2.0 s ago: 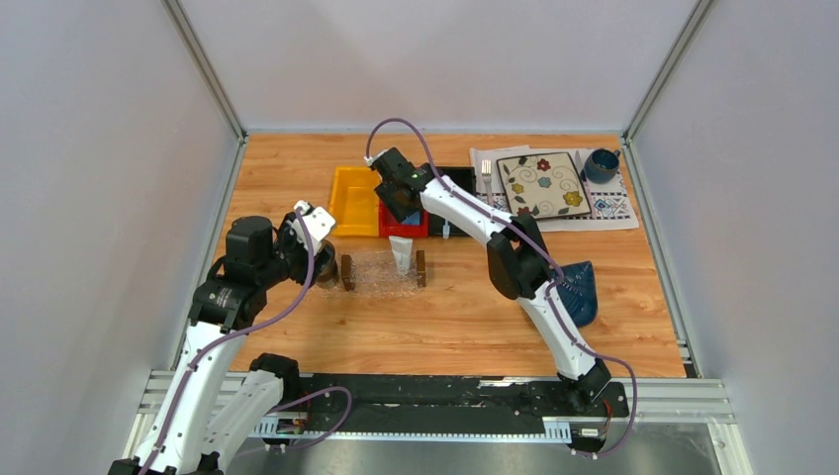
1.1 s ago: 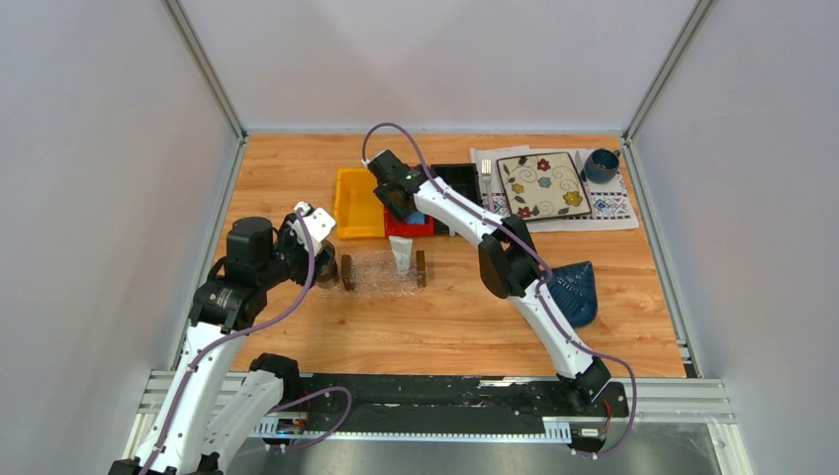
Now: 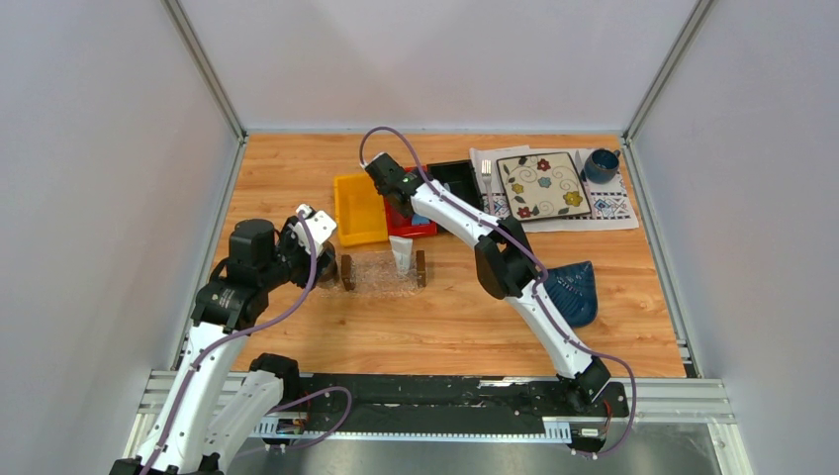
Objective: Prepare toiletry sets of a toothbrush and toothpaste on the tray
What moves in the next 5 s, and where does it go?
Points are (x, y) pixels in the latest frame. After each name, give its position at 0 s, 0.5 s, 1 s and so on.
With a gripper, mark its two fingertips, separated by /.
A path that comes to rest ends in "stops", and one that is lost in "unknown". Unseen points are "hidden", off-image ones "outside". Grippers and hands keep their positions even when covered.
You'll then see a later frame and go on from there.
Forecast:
blue toothpaste tube: (416, 211) (417, 211) (417, 209) (417, 206) (417, 200) (419, 196) (419, 192) (417, 180) (406, 174) (402, 192) (399, 212)
robot's left gripper: (310, 244)/(330, 262) (310, 243)/(329, 262) (310, 243)/(329, 262) (310, 243)/(329, 262) (310, 244)/(329, 263) (311, 245)/(330, 264) (312, 243)/(330, 261) (313, 235)/(332, 254) (318, 202)/(337, 222) (331, 185)/(348, 213) (349, 197)/(360, 231)
robot's right gripper: (414, 207)/(421, 201) (415, 206)/(419, 201) (416, 201)/(420, 197) (417, 198)/(420, 195) (417, 191)/(419, 189) (417, 189)/(420, 187) (417, 187)/(419, 186) (414, 170)/(417, 169) (404, 172)/(406, 171) (390, 192)/(392, 191) (385, 210)/(386, 209)

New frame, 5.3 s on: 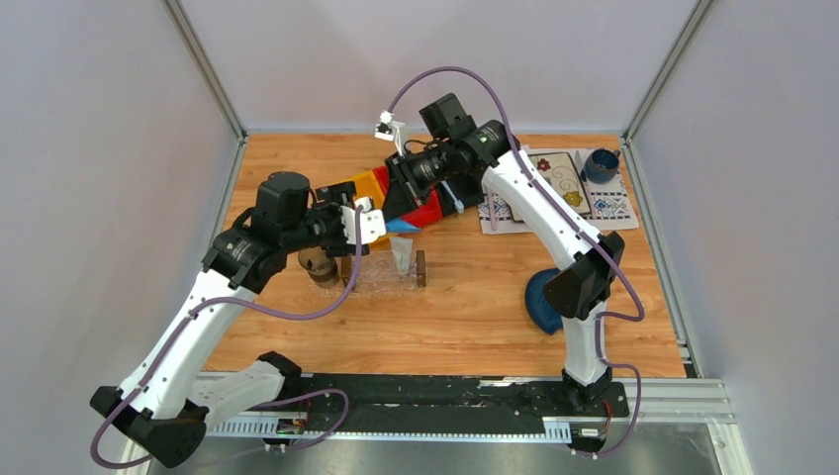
blue toothpaste tube: (397, 226) (401, 231) (396, 235) (382, 199) (392, 146) (399, 143) (401, 145) (403, 156) (407, 193) (402, 233) (397, 246)
robot's left gripper: (357, 196)/(364, 232) (367, 226)/(368, 234) (363, 234)/(366, 246) (359, 214)/(366, 224) (390, 172)/(396, 180) (406, 179)/(410, 187) (407, 180)/(410, 188) (395, 194)/(405, 214) (365, 199)/(378, 228) (377, 197)/(388, 230) (385, 213)/(390, 248)
robot's right gripper: (381, 219)/(382, 218) (382, 226)/(383, 225) (387, 218)/(394, 208) (428, 179)/(438, 159) (419, 174)/(429, 153) (396, 173)/(404, 150) (387, 169)/(388, 166) (390, 172)/(391, 168) (406, 203)/(408, 199) (397, 251)/(398, 246) (393, 260)/(393, 255)

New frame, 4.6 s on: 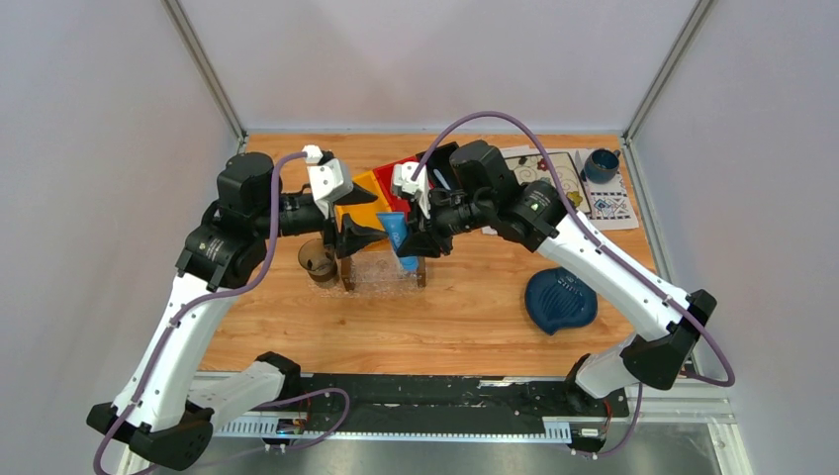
blue toothpaste tube: (399, 241) (396, 248) (395, 249) (395, 249) (385, 246) (375, 240) (372, 234) (373, 234) (375, 241) (377, 245) (379, 247)
robot's left gripper: (379, 199)/(389, 233) (386, 217)/(391, 249) (390, 229)/(392, 250) (393, 244)/(393, 244) (387, 241)/(387, 241) (368, 233)/(368, 233) (366, 224)/(366, 224) (372, 226)/(372, 226) (375, 230)/(375, 230) stops
robot's right gripper: (397, 253)/(398, 248) (392, 262)/(393, 256) (392, 263)/(392, 258) (393, 264)/(393, 258) (394, 265)/(397, 241) (411, 240)/(418, 216) (435, 223)/(447, 201) stops

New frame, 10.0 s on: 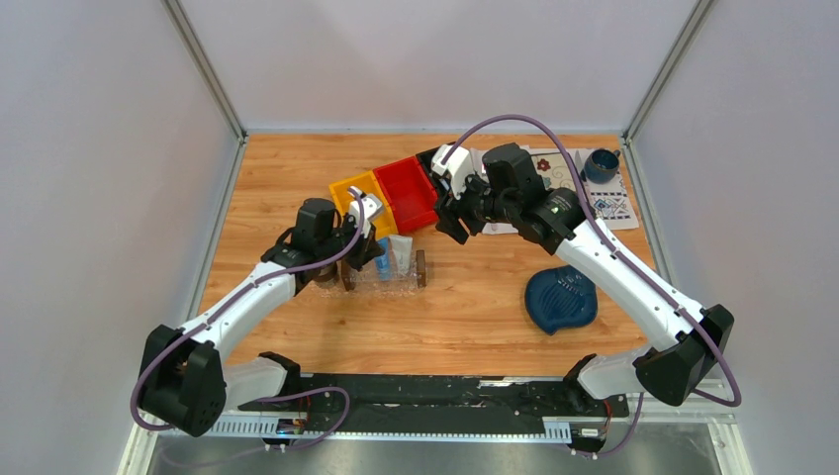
robot's left gripper: (384, 250)/(384, 250) (384, 249)/(384, 249) (383, 249)/(385, 251) (378, 253)/(386, 262) (374, 244)/(387, 261) (360, 233)/(375, 252) (346, 227)/(363, 246) stops
robot's right gripper: (437, 227)/(451, 205) (438, 229)/(452, 207) (438, 229)/(452, 207) (439, 231)/(452, 209) (446, 234)/(460, 214) (451, 255)/(454, 251) (446, 265)/(447, 264) (442, 271)/(442, 270) (437, 277)/(437, 276) stops

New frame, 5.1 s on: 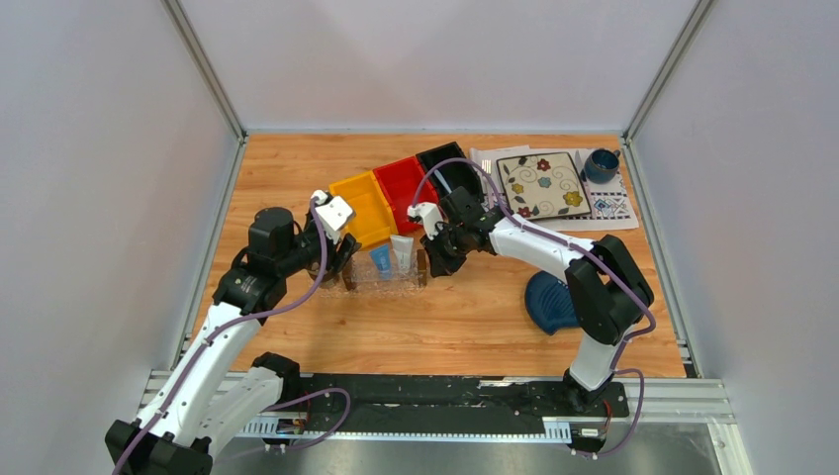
robot's left gripper: (343, 225)/(360, 243) (343, 226)/(360, 244) (343, 226)/(360, 244) (343, 226)/(360, 245) (343, 227)/(360, 245) (343, 226)/(360, 245) (342, 217)/(360, 235) (332, 195)/(353, 211) (326, 183)/(348, 195) (323, 186)/(345, 192) (320, 201)/(341, 204)
robot's right gripper: (432, 275)/(432, 275) (428, 272)/(428, 272) (427, 274)/(427, 274) (425, 276)/(425, 275) (427, 274)/(427, 274) (443, 224)/(451, 217) (452, 181)/(464, 175) (449, 196)/(461, 190) (445, 197)/(456, 191) stops

